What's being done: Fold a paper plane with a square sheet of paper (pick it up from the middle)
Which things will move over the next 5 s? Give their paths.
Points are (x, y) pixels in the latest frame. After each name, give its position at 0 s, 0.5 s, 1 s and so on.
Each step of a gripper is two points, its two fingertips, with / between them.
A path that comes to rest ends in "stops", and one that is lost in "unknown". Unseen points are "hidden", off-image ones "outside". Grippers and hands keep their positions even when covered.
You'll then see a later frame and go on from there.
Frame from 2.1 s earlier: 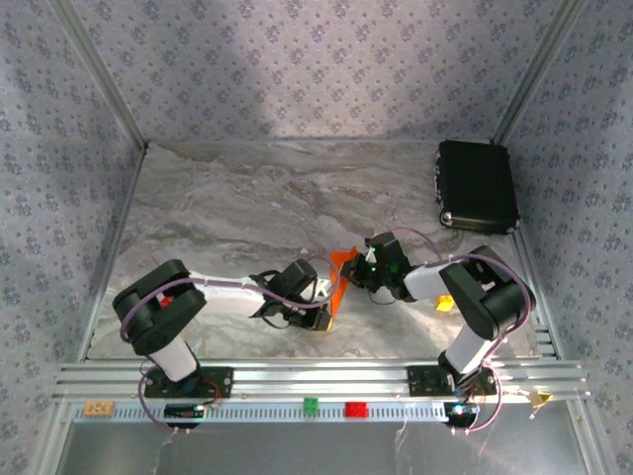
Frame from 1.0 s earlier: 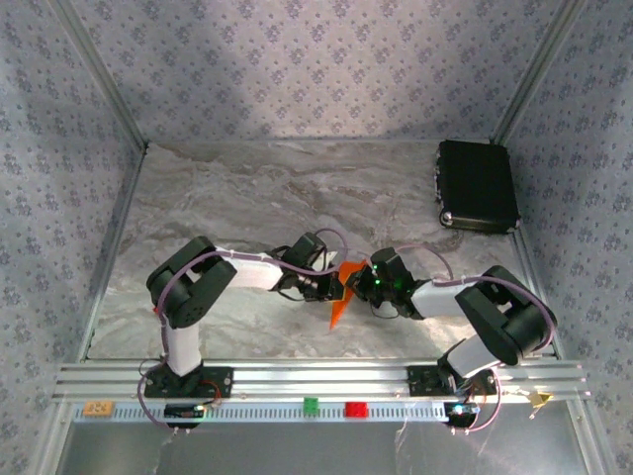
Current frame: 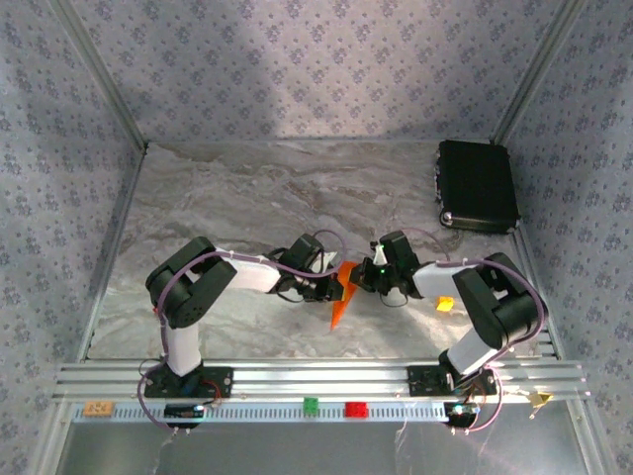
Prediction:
robot's left gripper: (343, 299)/(343, 299) (342, 300)/(342, 300) (342, 300)/(342, 300) (341, 300)/(341, 300) (342, 295)/(342, 295) (352, 299)/(352, 299) (342, 308)/(343, 308) (325, 326)/(325, 326) (316, 293)/(319, 293) (325, 293)/(330, 292) (326, 296)/(332, 295)
robot's right gripper: (350, 278)/(351, 279) (365, 262)/(365, 263) (370, 249)/(371, 250) (357, 273)/(357, 273) (357, 273)/(357, 273) (357, 272)/(357, 273) (356, 273)/(357, 273) (356, 273)/(356, 273) (358, 265)/(361, 267) (362, 281)/(368, 284) (356, 287)/(362, 290)

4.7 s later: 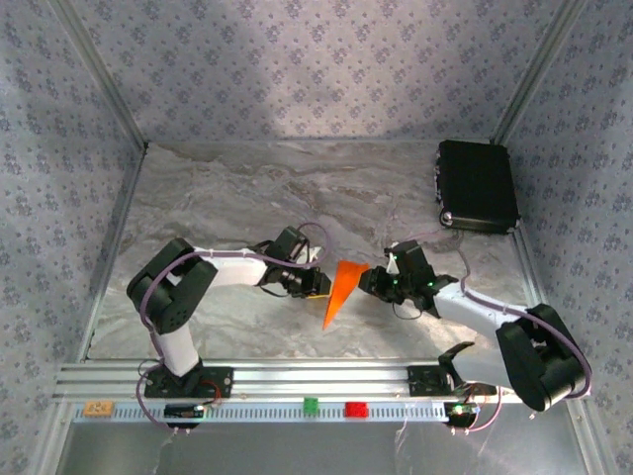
orange folded paper plane: (343, 286) (343, 286) (344, 286) (344, 285) (345, 285) (338, 278) (321, 272) (311, 269) stops
robot's left gripper: (326, 294)/(331, 293) (327, 297)/(332, 296) (329, 300)/(333, 299) (332, 302)/(337, 301) (337, 304)/(339, 304) (335, 296)/(335, 296) (316, 289)/(316, 289) (305, 286)/(306, 286) stops
robot's right gripper: (359, 283)/(366, 287) (354, 288)/(360, 291) (351, 295)/(356, 297) (350, 295)/(354, 297) (350, 296)/(353, 298) (351, 289)/(354, 291) (356, 285)/(360, 287) (361, 281)/(365, 283) (363, 285)/(367, 287) (362, 285)/(367, 288) (352, 286)/(358, 289)

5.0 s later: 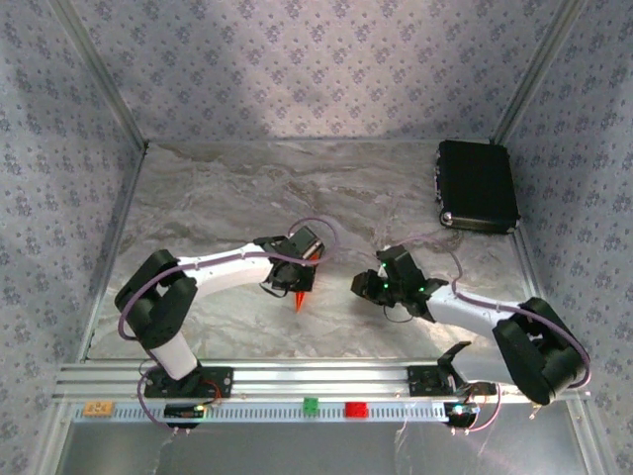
robot's right gripper: (353, 286)/(358, 289) (338, 280)/(344, 283) (317, 271)/(325, 275) (320, 277)/(320, 277) stops

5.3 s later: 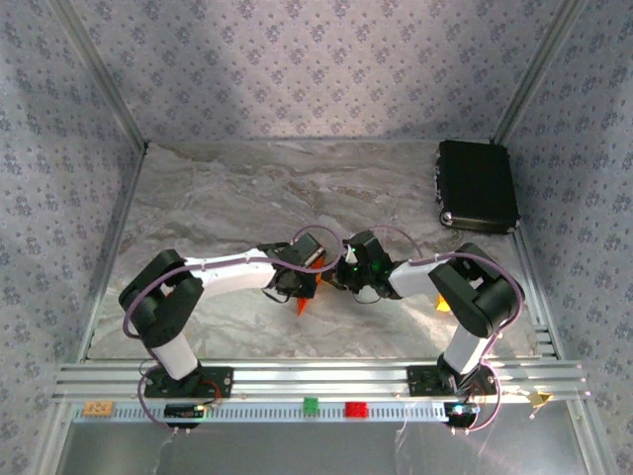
orange folded paper plane: (309, 277) (310, 272) (312, 268) (314, 263) (314, 263) (315, 262) (315, 262) (312, 263) stops
robot's left gripper: (303, 290)/(308, 291) (304, 291)/(307, 291) (307, 286)/(308, 286) (309, 281)/(310, 281) (307, 281)/(310, 281) (304, 280)/(312, 281) (304, 280)/(314, 281) (302, 281)/(313, 281) (300, 268)/(315, 267) (233, 246)/(261, 240) (173, 235)/(208, 224)
robot's right gripper: (320, 277)/(320, 277) (320, 277)/(320, 277) (324, 269)/(329, 272) (344, 273)/(350, 276) (354, 274)/(359, 278) (355, 274)/(361, 278) (358, 277)/(365, 282) (361, 278)/(368, 283) (381, 262)/(392, 268) (420, 238)/(440, 243) (411, 229)/(432, 226)

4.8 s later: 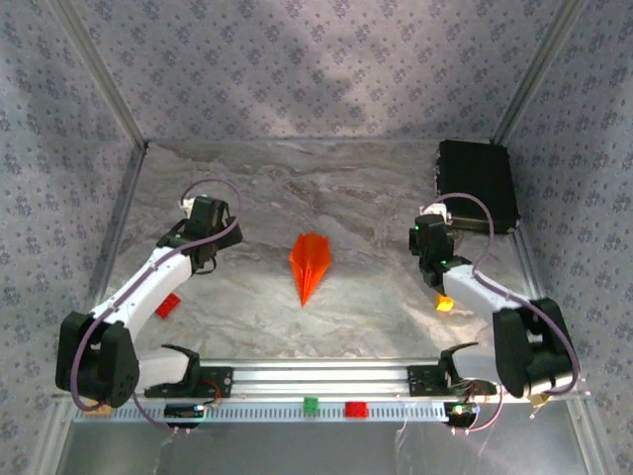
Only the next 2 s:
robot's left gripper: (195, 240)/(229, 228) (172, 232)/(207, 225) (174, 225)/(204, 220) (187, 225)/(218, 224) (183, 230)/(216, 228)
robot's right gripper: (420, 232)/(441, 232) (414, 231)/(434, 227) (422, 227)/(456, 227) stops

